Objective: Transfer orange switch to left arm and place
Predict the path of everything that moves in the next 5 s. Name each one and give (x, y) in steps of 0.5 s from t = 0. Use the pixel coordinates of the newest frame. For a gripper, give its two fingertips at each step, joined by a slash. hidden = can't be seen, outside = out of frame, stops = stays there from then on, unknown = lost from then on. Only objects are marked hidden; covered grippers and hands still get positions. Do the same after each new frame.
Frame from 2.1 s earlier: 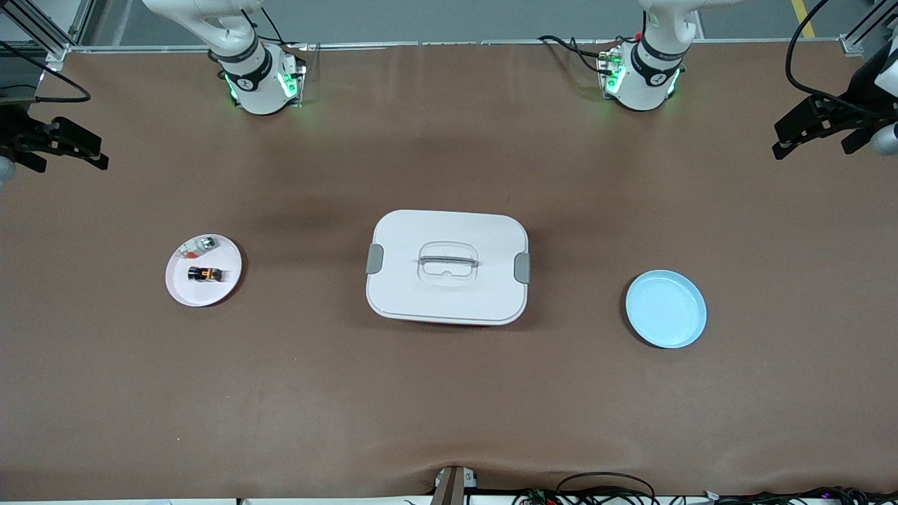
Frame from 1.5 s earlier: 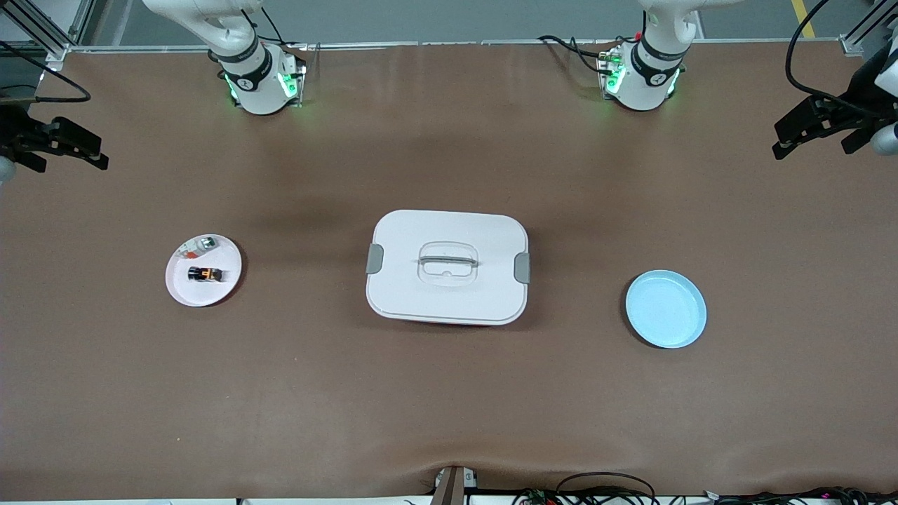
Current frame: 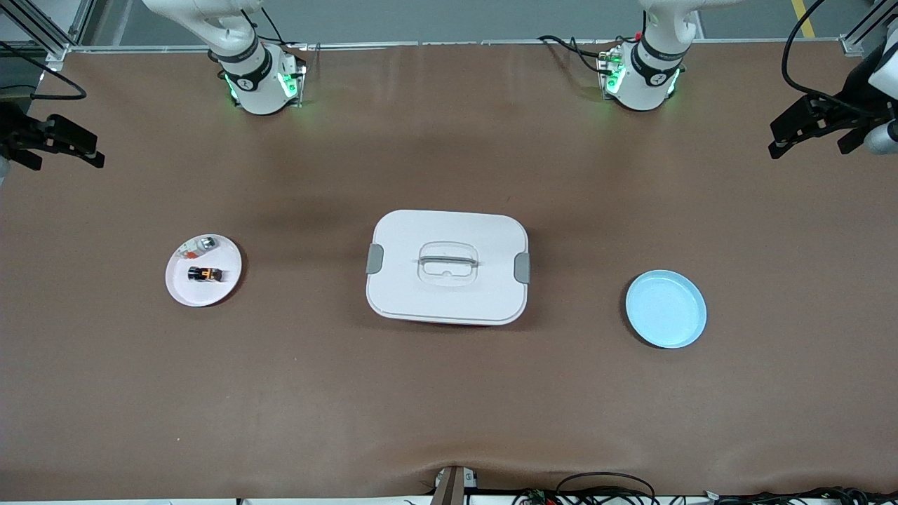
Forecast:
robot's left gripper: (775, 154)/(838, 149) (771, 149)/(834, 144) (769, 148)/(832, 144) (768, 148)/(831, 144) (768, 145)/(831, 140) (766, 149)/(828, 144) (761, 154)/(822, 151) (754, 155)/(815, 152) (754, 155)/(816, 152) (747, 170)/(806, 167) (734, 169)/(795, 169)
robot's right gripper: (43, 165)/(101, 162) (68, 198)/(124, 195) (126, 251)/(171, 249) (152, 272)/(193, 273) (171, 270)/(208, 275) (177, 268)/(214, 272) (181, 270)/(217, 275) (183, 271)/(219, 275) (186, 272)/(221, 276) stops

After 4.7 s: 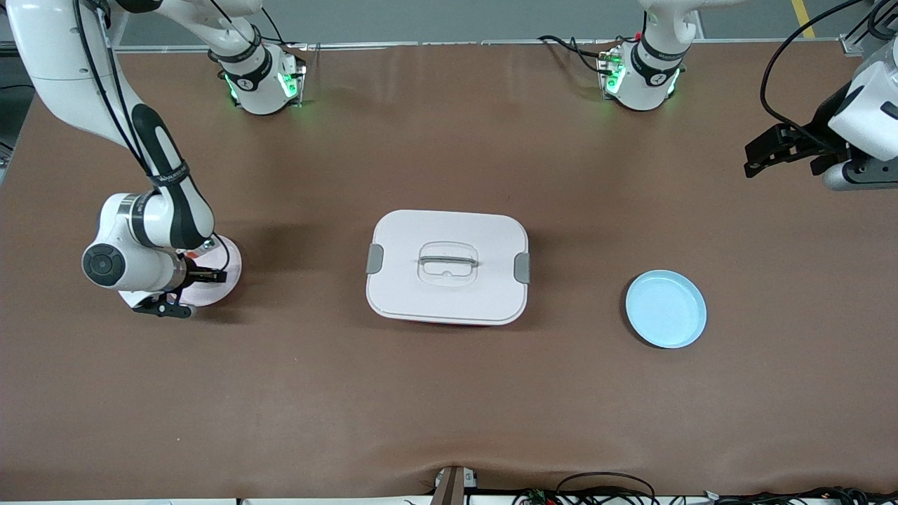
orange and black switch: (205, 274) (205, 274) (204, 264) (227, 238) (301, 199) (391, 173) (461, 170) (497, 173) stops
robot's left gripper: (749, 172)/(810, 170) (722, 168)/(783, 170) (697, 165)/(757, 172) (673, 168)/(729, 179) (639, 172)/(692, 187) (598, 184)/(651, 203) (570, 176)/(619, 198) (577, 177)/(624, 199) (555, 166)/(599, 183) (509, 164)/(552, 179) (491, 163)/(532, 177)
robot's right gripper: (192, 273)/(219, 276) (192, 273)/(219, 276) (184, 265)/(213, 267) (195, 226)/(228, 233) (280, 179)/(310, 198) (384, 148)/(407, 176) (457, 146)/(472, 180) (495, 149)/(506, 185) stops

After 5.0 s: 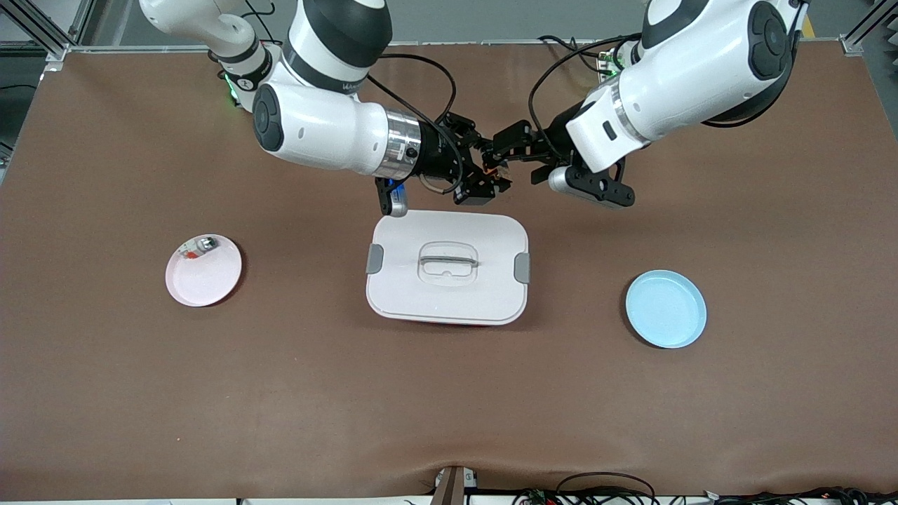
robot's left gripper: (491, 163)/(531, 177) (489, 167)/(524, 179) (481, 166)/(514, 178) (482, 169)/(508, 179) (482, 170)/(502, 178) (483, 171)/(502, 178) (484, 169)/(503, 177) (511, 175)/(531, 183) (573, 201)/(594, 210) (637, 230)/(655, 244) (664, 253)/(677, 270)
robot's right gripper: (496, 148)/(507, 184) (496, 148)/(507, 184) (497, 148)/(507, 184) (497, 148)/(507, 184) (497, 149)/(507, 185) (497, 149)/(507, 185) (491, 143)/(505, 191) (480, 151)/(493, 200) (400, 155)/(425, 196) (306, 176)/(338, 197) (215, 212)/(253, 218)

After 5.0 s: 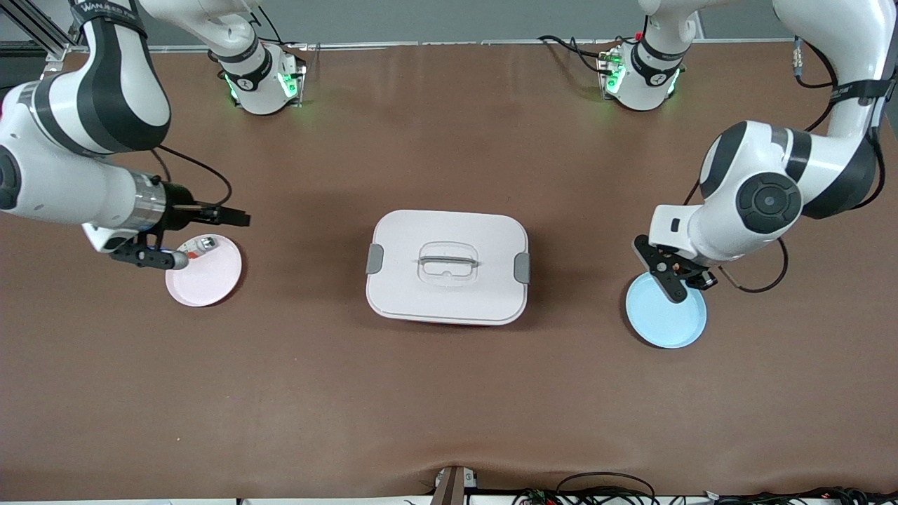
robot's left gripper: (663, 255)/(676, 272) (673, 272)/(679, 291) (685, 282)/(687, 300) (672, 285)/(673, 303) (671, 292)/(671, 309) (671, 298)/(671, 314) (666, 298)/(666, 314) (669, 291)/(668, 325) (682, 294)/(693, 332) (710, 288)/(744, 323) (710, 274)/(763, 290)
robot's right gripper: (210, 213)/(249, 219) (162, 219)/(206, 219) (125, 214)/(175, 212) (84, 202)/(138, 201) (71, 191)/(127, 190) (76, 185)/(131, 183) (68, 168)/(124, 167) (54, 180)/(112, 179) stops

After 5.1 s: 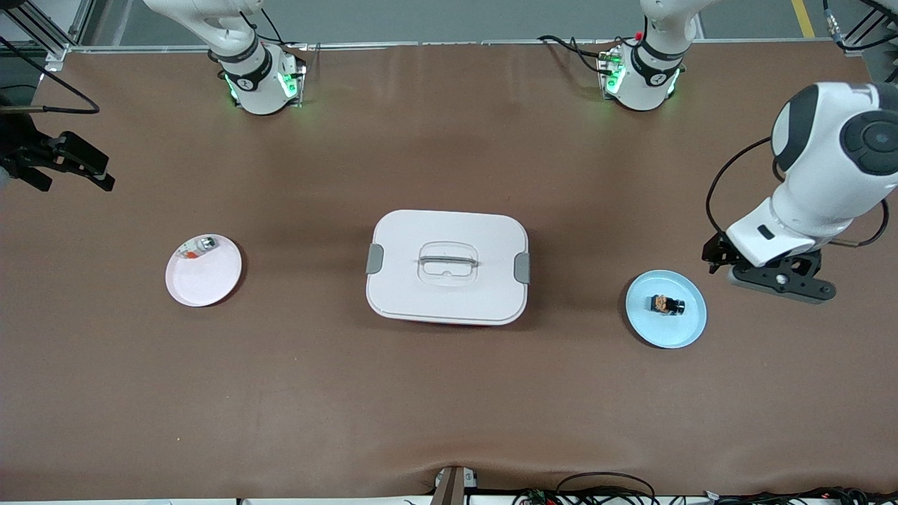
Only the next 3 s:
robot's left gripper: (715, 269)/(770, 281) (748, 237)/(808, 238) (788, 230)/(853, 226) (789, 190)/(854, 185) (785, 173)/(846, 169) (779, 162)/(840, 159) (783, 159)/(843, 156)

